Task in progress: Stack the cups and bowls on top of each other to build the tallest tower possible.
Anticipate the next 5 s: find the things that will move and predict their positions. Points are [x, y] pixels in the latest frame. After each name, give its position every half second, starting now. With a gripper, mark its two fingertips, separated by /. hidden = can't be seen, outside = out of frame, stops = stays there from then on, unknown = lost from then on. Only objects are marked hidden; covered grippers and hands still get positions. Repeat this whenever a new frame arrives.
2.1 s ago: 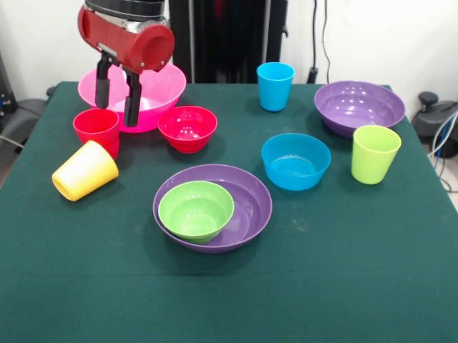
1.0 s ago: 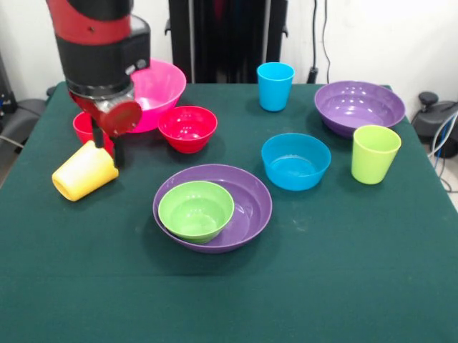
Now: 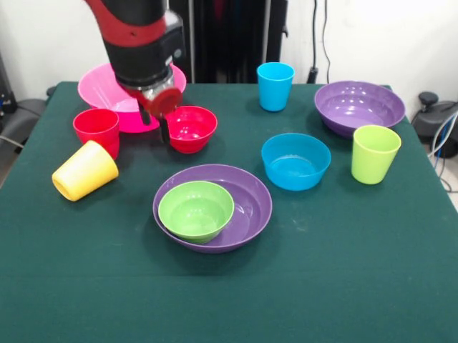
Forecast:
large pink bowl: [132, 96] [132, 96] [132, 94] [125, 90] [116, 88] [106, 87] [106, 87] [105, 91] [102, 91] [102, 84] [98, 64]
red cup: [97, 134] [97, 134] [97, 134] [94, 136] [96, 140] [99, 144] stops
gripper: [162, 141]/[149, 127] [150, 111]/[137, 98] [134, 120]/[121, 108] [135, 136]/[121, 125] [144, 142]/[130, 132] [142, 140]/[129, 131] [143, 139]/[130, 130] [130, 114]/[130, 114] [130, 113]/[130, 113] [134, 107]/[134, 107] [149, 78]/[149, 78]

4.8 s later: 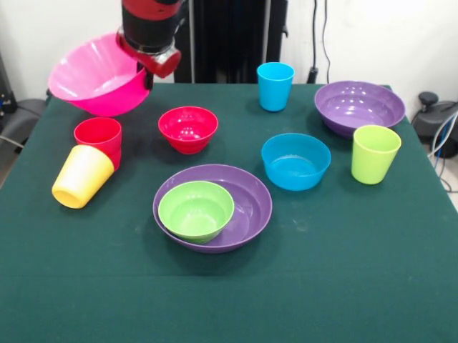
large pink bowl: [102, 74] [92, 49] [71, 57] [64, 97] [86, 134] [116, 155] [152, 158] [160, 161] [128, 185] [101, 199] [101, 199]
gripper: [146, 87]/[146, 87] [146, 72]/[146, 72] [131, 80]/[131, 80] [118, 124]/[118, 124] [134, 172]/[134, 172] [165, 191]/[165, 191] [200, 195]/[200, 195] [216, 198]/[213, 196] [227, 205]/[206, 181] stops

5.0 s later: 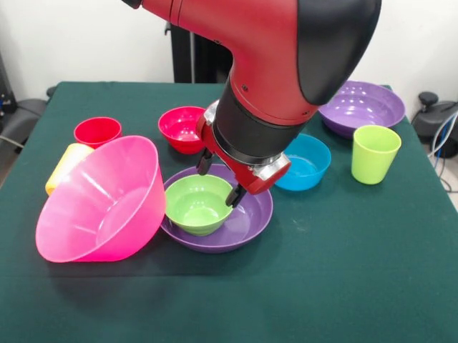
gripper: [225, 203]/[204, 179] [214, 179]/[194, 154] [132, 115]/[119, 92] outside outside [68, 130]/[54, 120] [120, 141]/[99, 131] [112, 152]/[91, 141] [98, 157]/[78, 147] [122, 157]/[101, 146] [145, 156]/[122, 145]

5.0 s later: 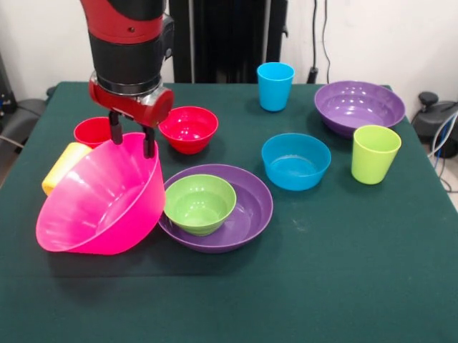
large pink bowl: [102, 195] [102, 195] [102, 195] [102, 195] [102, 195] [91, 203] [88, 206] stops
yellow cup: [74, 172] [73, 172] [73, 172] [73, 172] [73, 172] [65, 168] [59, 164] stops
gripper: [145, 156]/[122, 145] [146, 151]/[123, 139] [147, 144]/[123, 132] [157, 141]/[131, 129] [152, 149]/[127, 137] [141, 183]/[118, 170] [147, 180]/[125, 167] [152, 150]/[128, 137] [139, 148]/[114, 135] [119, 166]/[97, 152] [144, 168]/[120, 155]

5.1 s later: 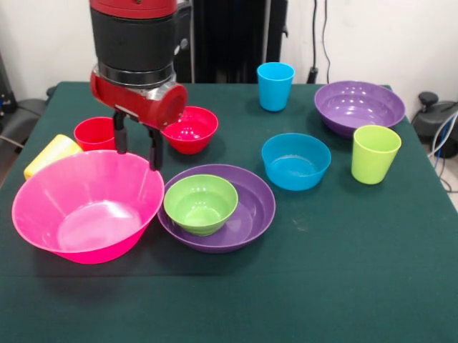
gripper: [146, 168]/[122, 155] [163, 170]/[138, 157] [163, 187]/[140, 174] [172, 201]/[150, 188] [177, 200]/[157, 188] [156, 201]/[156, 201] [153, 203]/[153, 203] [156, 207]/[136, 193] [155, 207]/[135, 193] [151, 204]/[130, 190] [143, 203]/[123, 189]

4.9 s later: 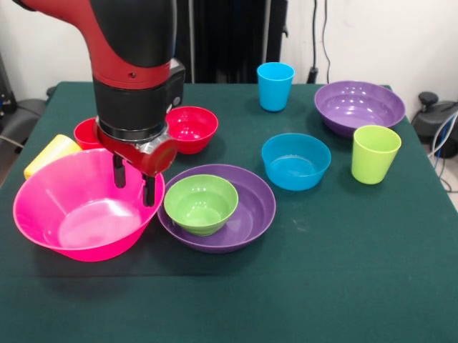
large pink bowl: [89, 204] [89, 204] [89, 204] [89, 204] [89, 204] [74, 202] [65, 201] [62, 194] [101, 117] [111, 111] [139, 144]
yellow cup: [57, 164] [57, 164] [57, 164] [57, 164] [57, 164] [57, 164] [57, 163] [52, 161] [57, 166] [67, 171] [74, 179]
gripper: [144, 203]/[124, 189] [141, 205]/[120, 190] [148, 214]/[125, 199] [158, 227]/[134, 212] [159, 233]/[137, 219] [128, 226]/[126, 224] [110, 226]/[110, 225] [115, 202]/[115, 202] [155, 140]/[155, 140] [170, 136]/[170, 136] [207, 180]/[207, 180]

